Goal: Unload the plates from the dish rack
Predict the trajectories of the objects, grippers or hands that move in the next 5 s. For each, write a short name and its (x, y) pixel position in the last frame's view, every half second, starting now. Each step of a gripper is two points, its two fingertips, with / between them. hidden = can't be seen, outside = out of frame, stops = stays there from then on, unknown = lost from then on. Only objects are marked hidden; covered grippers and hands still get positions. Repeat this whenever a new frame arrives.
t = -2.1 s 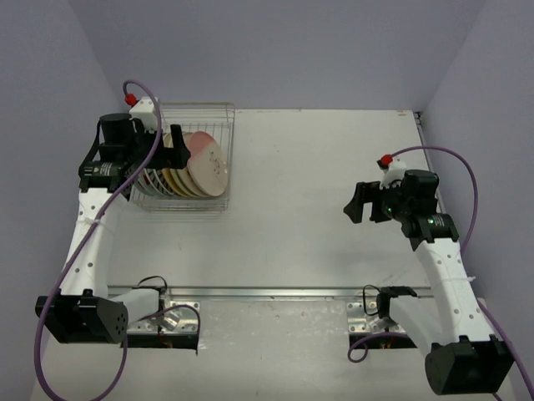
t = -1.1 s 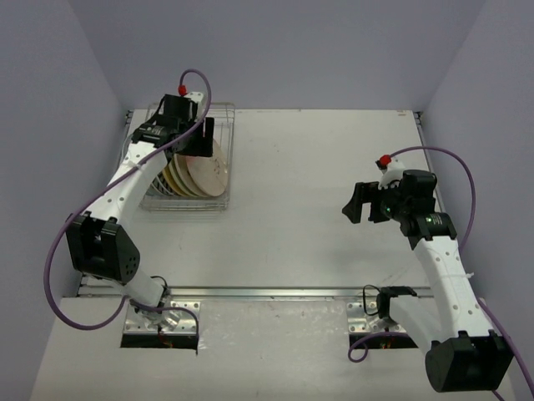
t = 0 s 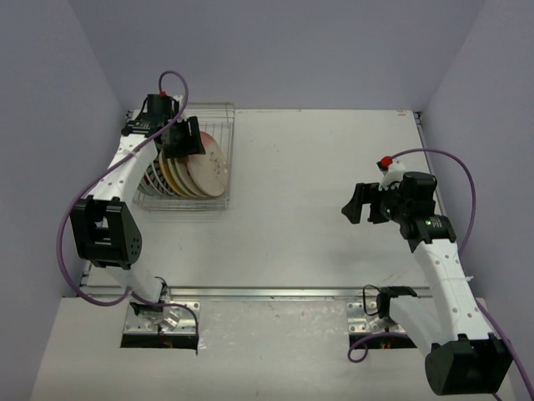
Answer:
pink and cream plate: (207, 164) (207, 164) (207, 164) (207, 160) (201, 147) (233, 138) (267, 171) (274, 180) (283, 178) (309, 167) (316, 166)
robot's left gripper: (188, 154)/(203, 152) (193, 158)/(205, 156) (201, 160)/(203, 160) (200, 160)/(202, 160) (193, 139)/(195, 139) (230, 141)/(231, 141) (261, 168)/(261, 169) (266, 173)/(267, 173) (259, 169)/(267, 172) (199, 118)/(225, 123) (188, 134)/(217, 138)
robot's right gripper: (343, 209)/(368, 206) (342, 209)/(367, 207) (342, 209)/(367, 207) (342, 210)/(366, 207) (342, 208)/(366, 205) (329, 190)/(346, 185) (317, 170)/(326, 170) (300, 178)/(304, 177) (299, 183)/(299, 183) (336, 173)/(337, 174) (335, 169)/(336, 170)

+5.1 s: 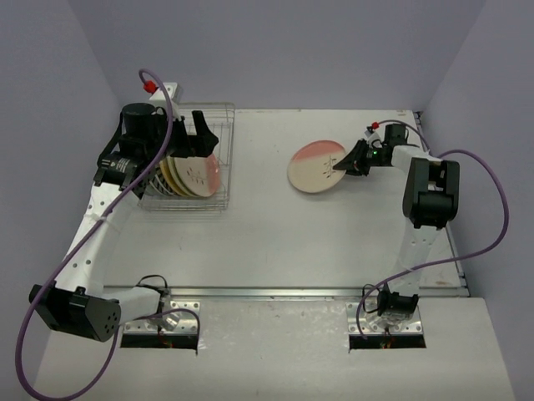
pink and cream plate: (197, 165) (197, 165) (197, 165) (197, 165) (197, 165) (197, 165) (197, 165) (199, 164) (199, 163) (200, 163) (220, 152)
robot's left gripper: (187, 136)/(217, 140) (185, 140)/(215, 143) (182, 141)/(212, 143) (185, 146)/(210, 147) (175, 146)/(198, 146) (174, 150)/(197, 150) (181, 152)/(199, 152) (198, 153)/(206, 153) (201, 160)/(205, 160) (197, 162)/(198, 161) (193, 131)/(195, 131)
robot's right gripper: (334, 168)/(335, 169) (337, 167)/(339, 169) (346, 163)/(359, 170) (351, 165)/(369, 170) (341, 164)/(366, 165) (337, 175)/(362, 176) (336, 176)/(360, 177) (334, 179)/(357, 180) (332, 180)/(356, 181) (331, 180)/(354, 182) (326, 176)/(347, 177)

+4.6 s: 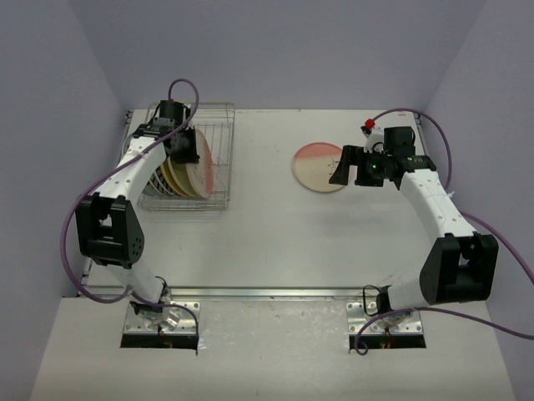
pink and cream plate: (199, 163) (224, 150) (246, 156) (260, 180) (275, 178) (323, 164) (327, 167) (328, 163) (330, 160) (329, 163) (328, 170)
robot's left gripper: (196, 161)/(198, 161) (197, 128)/(199, 128) (242, 160)/(243, 160) (250, 177)/(251, 177) (238, 164)/(249, 166) (207, 137)/(230, 140) (202, 142)/(226, 146) (203, 145)/(226, 149) (205, 149)/(228, 153) stops
robot's right gripper: (331, 180)/(354, 182) (324, 175)/(343, 175) (310, 172)/(319, 166) (282, 181)/(284, 180) (297, 179)/(298, 180) (340, 171)/(341, 172) (344, 171)/(345, 172) (344, 168)/(345, 169) (348, 165)/(350, 167) (347, 168)/(349, 170) (344, 174)/(348, 178)

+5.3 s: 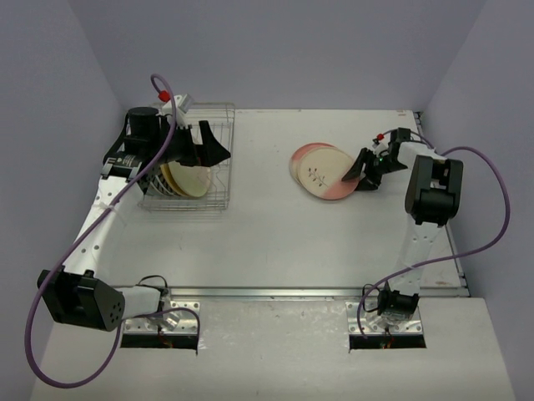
pink and cream plate: (329, 173) (329, 173) (321, 168) stops
green and cream plate: (189, 165) (189, 165) (189, 165) (189, 165) (189, 165) (189, 165) (189, 165) (194, 163) (194, 160) (194, 137) (234, 151)
robot's left gripper: (207, 151)/(229, 155) (207, 153)/(229, 157) (207, 157)/(230, 161) (206, 157)/(229, 161) (161, 134)/(191, 136) (163, 150)/(186, 152) (170, 160)/(191, 162) (187, 159)/(195, 159) (191, 157)/(194, 157) (187, 128)/(190, 128) (222, 132)/(223, 132)
robot's right gripper: (343, 180)/(352, 188) (342, 175)/(359, 185) (328, 169)/(346, 179) (326, 168)/(345, 177) (334, 160)/(356, 165) (340, 163)/(364, 166) (338, 170)/(361, 173) (334, 173)/(357, 177) (333, 174)/(355, 179) (329, 173)/(350, 179) (315, 163)/(324, 166)

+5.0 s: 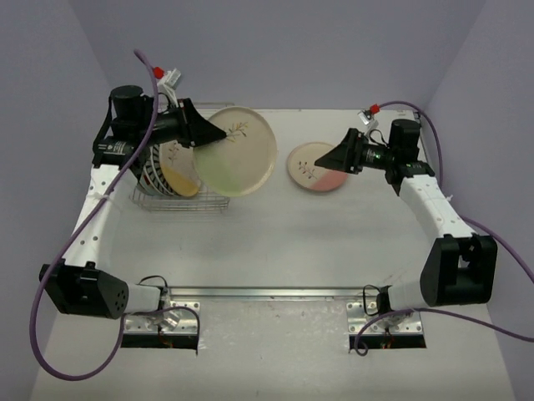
green and cream plate: (234, 151) (244, 168) (256, 167) (312, 150) (316, 163) (318, 161) stops
robot's left gripper: (222, 132)/(223, 133) (233, 148)/(234, 148) (229, 148)/(235, 148) (196, 133)/(215, 130) (190, 137)/(211, 135) (191, 144)/(212, 141) (191, 147)/(213, 144) (189, 145)/(211, 142) (157, 141)/(180, 140) (155, 155)/(175, 155) (169, 160)/(180, 161)
robot's right gripper: (315, 163)/(324, 166) (273, 176)/(276, 172) (280, 177)/(280, 176) (330, 162)/(330, 163) (333, 171)/(334, 172) (335, 169)/(336, 170) (337, 168)/(339, 173) (339, 165)/(353, 176) (332, 165)/(355, 171) (329, 155)/(354, 156) (329, 164)/(353, 165)

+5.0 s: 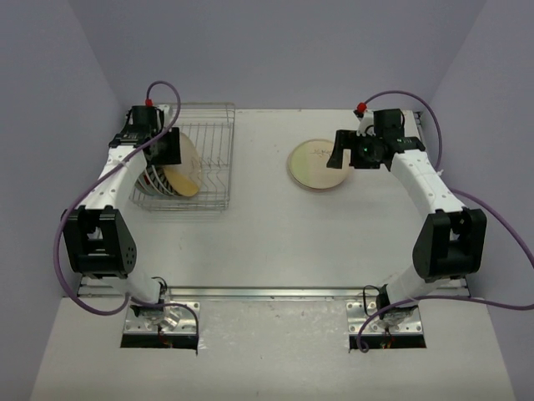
yellow and cream plate: (181, 164) (183, 163) (184, 130) (226, 151) (251, 175) (283, 166) (324, 162) stops
robot's left gripper: (168, 160)/(180, 161) (180, 160)/(182, 160) (178, 124)/(180, 124) (218, 143)/(219, 143) (239, 163)/(239, 163) (223, 149)/(239, 153) (204, 141)/(227, 145) (202, 146)/(225, 149) (202, 148)/(226, 151) (187, 146)/(214, 147) (149, 143)/(175, 144)
robot's right gripper: (329, 164)/(353, 165) (327, 165)/(350, 166) (322, 163)/(344, 164) (302, 160)/(313, 156) (264, 187)/(269, 183) (288, 180)/(289, 180) (332, 170)/(333, 172) (332, 167)/(333, 169) (336, 161)/(349, 170) (337, 163)/(356, 167) (321, 156)/(345, 153)

